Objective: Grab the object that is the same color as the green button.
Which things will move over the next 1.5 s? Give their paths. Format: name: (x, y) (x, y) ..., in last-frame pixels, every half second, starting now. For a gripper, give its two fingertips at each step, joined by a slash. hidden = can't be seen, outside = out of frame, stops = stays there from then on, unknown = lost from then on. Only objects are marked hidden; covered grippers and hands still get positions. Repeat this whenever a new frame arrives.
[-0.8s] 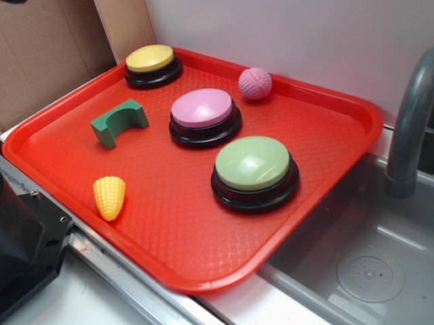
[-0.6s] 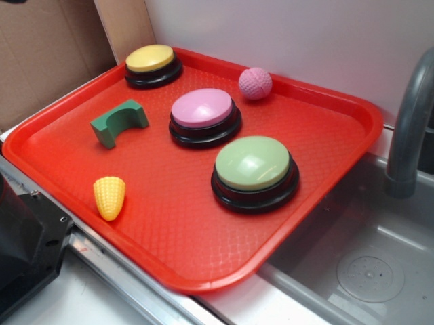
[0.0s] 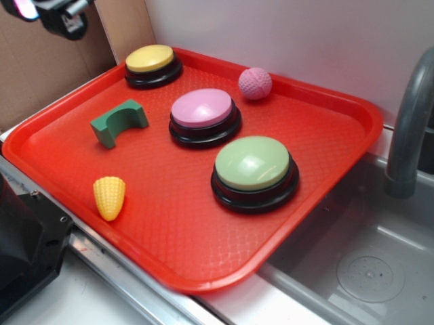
robot's right gripper: (41, 25)/(77, 38) (75, 71)/(102, 89) (105, 115)/(128, 134) (121, 129)/(136, 141)

